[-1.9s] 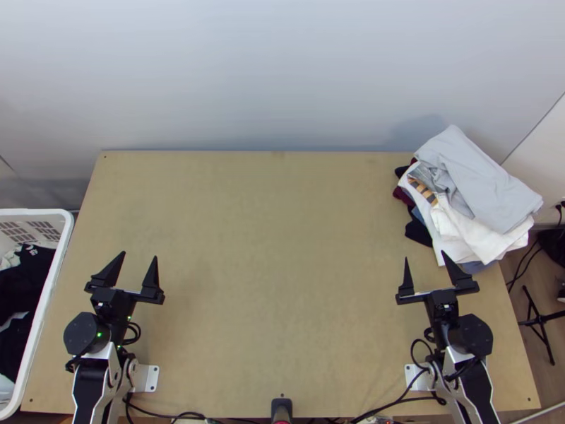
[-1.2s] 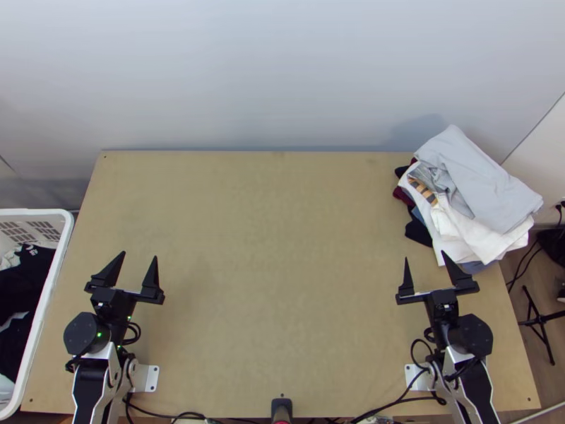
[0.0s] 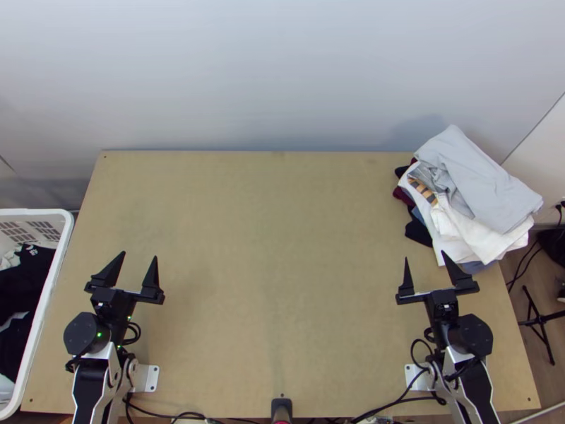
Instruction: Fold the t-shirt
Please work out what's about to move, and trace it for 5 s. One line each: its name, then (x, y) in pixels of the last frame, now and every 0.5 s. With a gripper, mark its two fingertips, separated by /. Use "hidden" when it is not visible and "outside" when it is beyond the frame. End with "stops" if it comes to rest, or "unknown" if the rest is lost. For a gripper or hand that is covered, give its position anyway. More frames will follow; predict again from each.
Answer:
robot's left gripper: (130, 254)/(162, 260) (130, 254)/(162, 260) (130, 254)/(162, 260) (130, 254)/(162, 260) (131, 254)/(162, 260) (131, 254)/(163, 260) (136, 255)/(167, 261) (138, 254)/(170, 262) (103, 235)/(138, 238) (31, 275)/(68, 270) outside/(4, 297)
robot's right gripper: (403, 258)/(442, 250) (403, 258)/(442, 250) (403, 258)/(442, 250) (403, 258)/(442, 250) (403, 258)/(442, 250) (403, 258)/(442, 250) (401, 258)/(439, 250) (402, 255)/(441, 246) (403, 227)/(444, 217) (418, 197)/(461, 190) (431, 193)/(474, 188)

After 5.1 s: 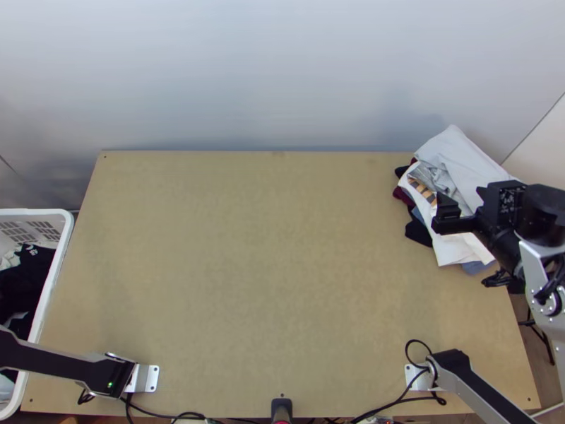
black t-shirt: (18, 284) (18, 284) (18, 284) (18, 284) (18, 282) (26, 258) (79, 239) (183, 263) (225, 271) stops
robot's left gripper: outside outside outside outside outside outside (95, 214)/(95, 214) (207, 253)/(221, 264) (213, 258)/(232, 283) (152, 266)/(179, 282) (138, 271)/(167, 282)
robot's right gripper: (432, 191)/(475, 186) (429, 188)/(471, 181) (429, 175)/(472, 168) (427, 173)/(470, 166) (423, 173)/(465, 165) (425, 183)/(468, 174) (443, 212)/(490, 206) (453, 246)/(499, 245) (439, 256)/(482, 252) (396, 246)/(432, 233) (329, 251)/(356, 226)

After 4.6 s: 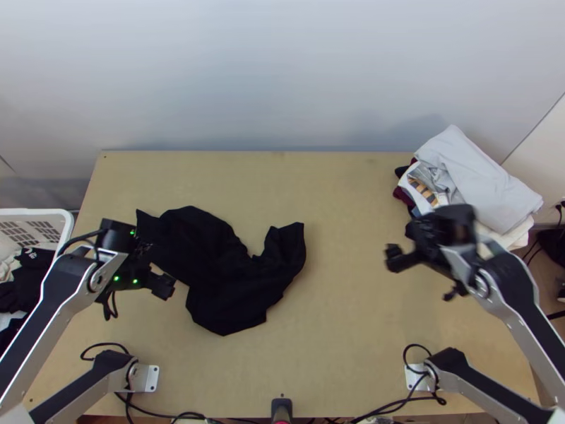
black t-shirt: (225, 269) (225, 269) (225, 269) (225, 269) (225, 269) (225, 269) (225, 267) (232, 262) (245, 262) (248, 265) (249, 265)
robot's left gripper: (148, 269)/(175, 283) (138, 269)/(167, 279) (134, 261)/(164, 269) (131, 265)/(160, 274) (129, 270)/(158, 279) (128, 269)/(157, 277) (129, 267)/(158, 276) (135, 247)/(164, 256) (165, 210)/(190, 221) (200, 203)/(222, 216) (224, 223)/(234, 229)
robot's right gripper: (382, 246)/(416, 230) (318, 254)/(343, 228) (255, 265)/(275, 234) (217, 275)/(237, 245) (207, 280)/(225, 253) (217, 275)/(231, 252) (222, 252)/(223, 252) (280, 209)/(280, 209) (336, 235)/(336, 234) (339, 247)/(340, 247) (342, 242)/(342, 242)

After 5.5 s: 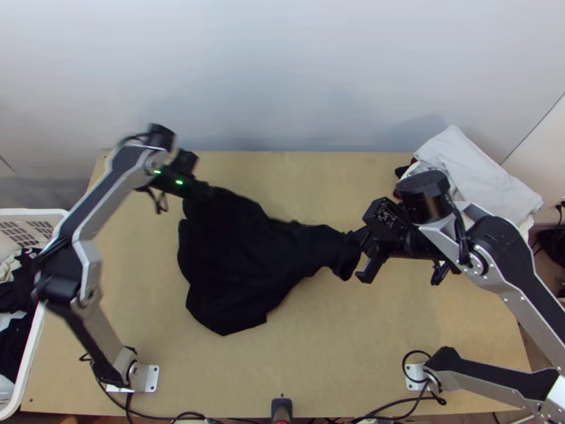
black t-shirt: (252, 255) (244, 217) (242, 219) (255, 263) (265, 273) (272, 276) (280, 280) (286, 283) stops
robot's left gripper: (216, 200)/(218, 201) (123, 154)/(123, 154) (102, 175)/(102, 175) (151, 220)/(151, 220) (248, 218)/(248, 218) (358, 274)/(362, 285) (367, 270)/(377, 305) (293, 241)/(305, 270) (243, 233)/(258, 258) (214, 242)/(230, 265) (200, 252)/(217, 275)
robot's right gripper: (343, 240)/(344, 240) (366, 162)/(366, 162) (395, 181)/(395, 181) (363, 261)/(364, 260) (377, 280)/(401, 261) (421, 262)/(452, 254) (415, 264)/(444, 255) (374, 288)/(395, 267) (345, 281)/(363, 265) (328, 278)/(345, 265) (327, 288)/(343, 276)

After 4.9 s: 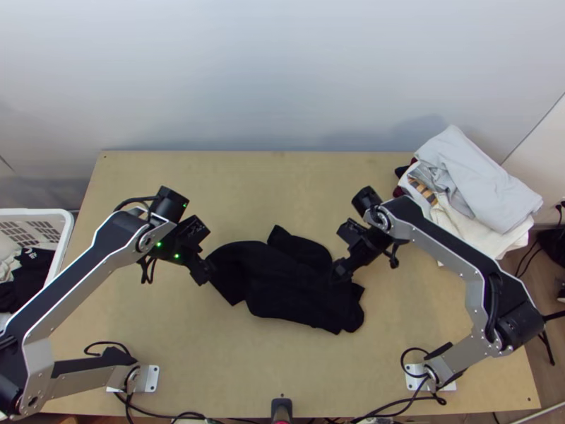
black t-shirt: (286, 282) (286, 282) (304, 267) (322, 252) (342, 243) (344, 246) (342, 247) (333, 242) (314, 228) (308, 242) (299, 272)
robot's left gripper: (201, 251)/(219, 274) (196, 255)/(215, 277) (201, 269)/(218, 292) (220, 274)/(235, 298) (233, 258)/(248, 282) (248, 226)/(265, 247) (259, 221)/(273, 239) (258, 207)/(258, 207) (195, 161)/(195, 161) (197, 236)/(199, 238) (214, 293)/(219, 307)
robot's right gripper: (327, 285)/(343, 273) (331, 285)/(337, 281) (345, 252)/(345, 252) (391, 198)/(391, 198) (433, 190)/(434, 190) (416, 205)/(416, 205) (415, 209)/(415, 209) (418, 206)/(418, 206) (420, 170)/(420, 170) (406, 201)/(406, 201) (393, 259)/(394, 259)

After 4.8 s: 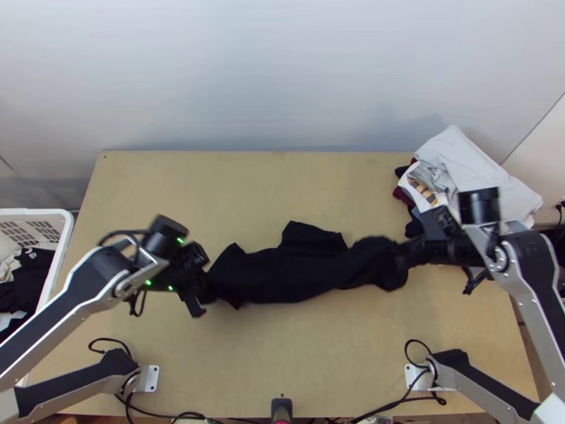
black t-shirt: (302, 268) (296, 279) (296, 279) (296, 279) (296, 279) (296, 279) (295, 276) (284, 247) (274, 221) (275, 243) (272, 275)
robot's left gripper: (209, 277)/(211, 280) (217, 297)/(224, 328) (208, 268)/(215, 298) (208, 276)/(216, 305) (193, 277)/(205, 303) (199, 285)/(206, 300) (202, 285)/(203, 285) (169, 233)/(169, 233) (97, 155)/(97, 155) (126, 246)/(126, 246) (150, 286)/(150, 286)
robot's right gripper: (391, 246)/(392, 246) (397, 264)/(397, 264) (404, 267)/(404, 267) (404, 269)/(404, 269) (401, 270)/(401, 270) (398, 267)/(398, 267) (398, 263)/(398, 263) (408, 230)/(408, 230) (427, 171)/(427, 171) (392, 236)/(392, 236) (380, 279)/(380, 278)

